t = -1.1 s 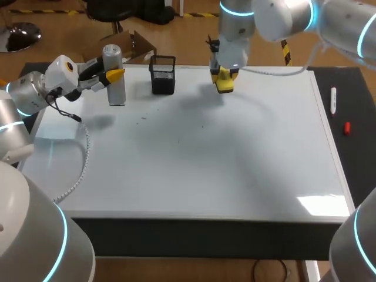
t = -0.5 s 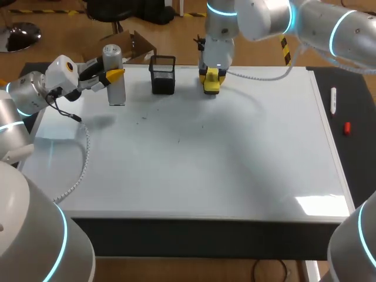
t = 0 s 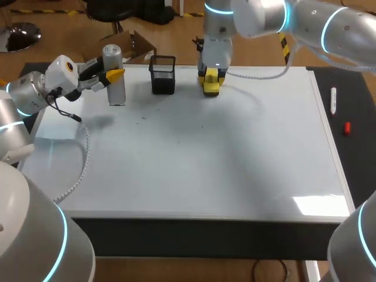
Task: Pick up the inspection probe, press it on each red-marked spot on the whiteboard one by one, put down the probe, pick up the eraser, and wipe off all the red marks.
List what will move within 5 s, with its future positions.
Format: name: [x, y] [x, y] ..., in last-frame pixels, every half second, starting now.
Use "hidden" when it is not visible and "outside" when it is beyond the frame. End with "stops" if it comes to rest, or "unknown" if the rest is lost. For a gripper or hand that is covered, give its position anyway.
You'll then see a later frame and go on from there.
silver cylindrical inspection probe: [115, 75] [115, 75] [115, 75] [115, 75] [115, 75] [115, 75] [115, 75] [120, 70] [137, 44] [153, 31] [159, 34]
robot's left gripper: [118, 62] [118, 62] [118, 62] [118, 62] [118, 62] [118, 62] [118, 62] [124, 56] [141, 30] [157, 17] [163, 20]
robot's right gripper: [212, 83] [213, 78] [234, 68] [255, 53] [274, 40] [281, 37] stops

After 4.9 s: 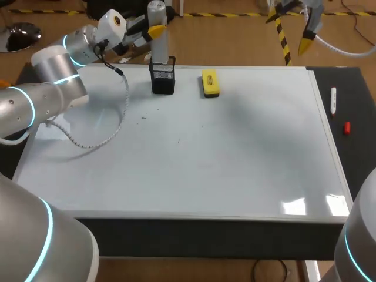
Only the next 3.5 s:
silver cylindrical inspection probe: [159, 33] [162, 38] [163, 44] [163, 51] [163, 57] [164, 61] [164, 63] [165, 63]
robot's left gripper: [162, 18] [167, 23] [168, 30] [168, 37] [170, 44] [170, 49] [169, 49] [158, 42]

